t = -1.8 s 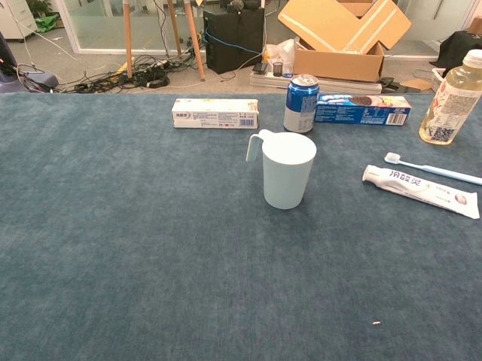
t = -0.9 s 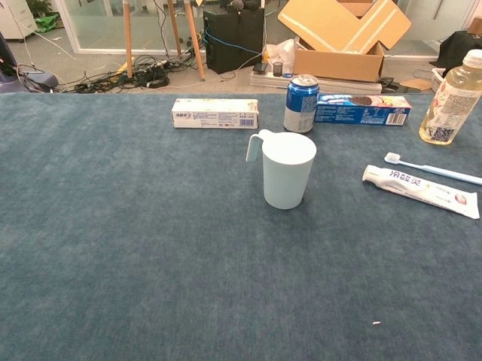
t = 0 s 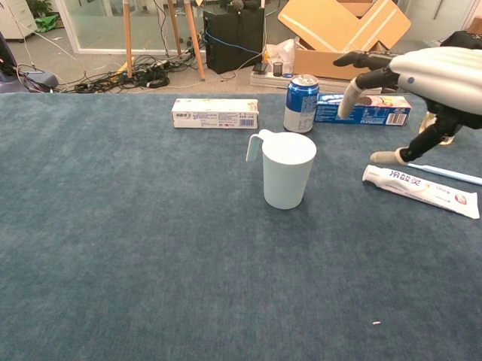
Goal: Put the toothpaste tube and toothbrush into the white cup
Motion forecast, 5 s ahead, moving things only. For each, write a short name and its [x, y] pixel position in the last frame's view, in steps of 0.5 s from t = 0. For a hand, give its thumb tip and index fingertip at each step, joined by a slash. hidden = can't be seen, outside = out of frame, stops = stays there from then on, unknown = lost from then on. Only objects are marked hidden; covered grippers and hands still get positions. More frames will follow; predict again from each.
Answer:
white cup with handle: [285, 168] [285, 168] [285, 168] [285, 168] [285, 168] [303, 167] [337, 163] [381, 183] [402, 201] [408, 209] [409, 211]
right robot hand: [372, 158]/[341, 116] [339, 160]/[312, 128] [319, 166]/[296, 141] [308, 173]/[292, 155] [307, 173]/[300, 161] [322, 170]/[317, 158] [358, 171]/[353, 157] [410, 194]/[404, 179] [435, 213]/[429, 199] [447, 229]/[421, 204] [468, 203]/[429, 161]

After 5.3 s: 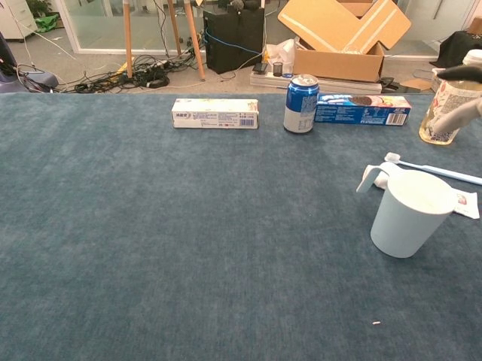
right robot hand: [480, 181]/[436, 129] [480, 137]/[463, 80] [451, 151]/[427, 102] [451, 173]/[428, 123] [446, 195]/[422, 145] [436, 202]/[409, 151] [435, 197]/[407, 146] [435, 191]/[410, 138] [421, 188]/[394, 154] [410, 187]/[389, 162] [401, 186]/[386, 168]

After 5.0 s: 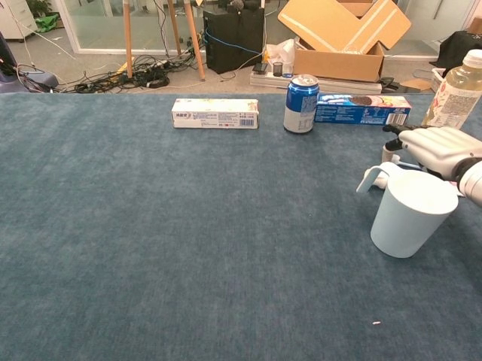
toothpaste tube: [419, 183] [420, 184] [419, 162] [431, 124] [452, 100] [464, 104] [454, 132] [437, 152] [421, 176] [409, 187] [405, 188]
right robot hand: [401, 186]/[386, 168] [398, 183]/[391, 168] [396, 159]/[401, 141] [443, 121]/[442, 96] [471, 91]/[468, 68] [480, 92]/[480, 69] [480, 118]/[480, 93] [464, 143]/[459, 115] [439, 165]/[435, 136] [420, 179]/[415, 148] [416, 182]/[404, 149]

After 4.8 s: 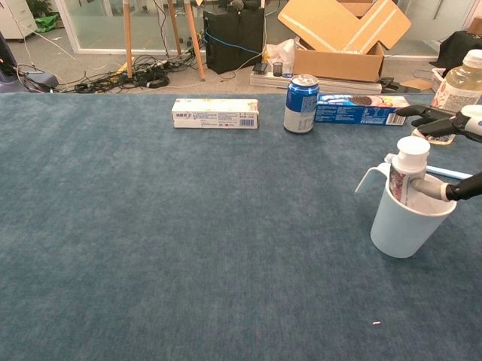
right robot hand: [413, 184]/[408, 150] [421, 178]/[398, 147] [453, 135]/[420, 84] [480, 109]/[463, 54] [459, 134]/[452, 109] [457, 149]/[454, 137] [455, 153]/[454, 143] [455, 156]/[456, 147] [449, 166]/[450, 157] [438, 170]/[438, 161] [431, 175]/[431, 166]

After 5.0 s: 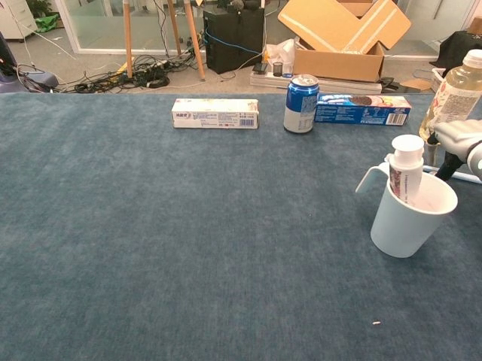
light blue toothbrush: [436, 170] [436, 171] [437, 173] [430, 155] [445, 114] [449, 89] [452, 95] [441, 101] [438, 111] [436, 127] [441, 134]
right robot hand: [431, 175]/[431, 166] [432, 175]/[432, 168] [433, 177]/[434, 169] [427, 158]/[427, 149] [437, 115]/[438, 105] [445, 96]/[445, 85] [451, 105]/[448, 93] [440, 112]/[433, 105] [438, 121]/[429, 115] [437, 137]/[426, 130] [441, 142]/[430, 134]

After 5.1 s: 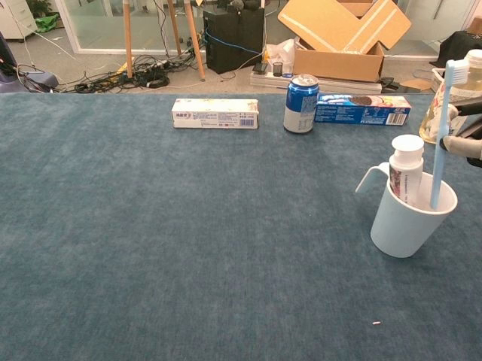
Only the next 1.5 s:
light blue toothbrush: [443, 135] [447, 150] [421, 180] [415, 179]
right robot hand: [443, 143]/[432, 135] [450, 152]/[439, 142] [462, 145]/[446, 133] outside

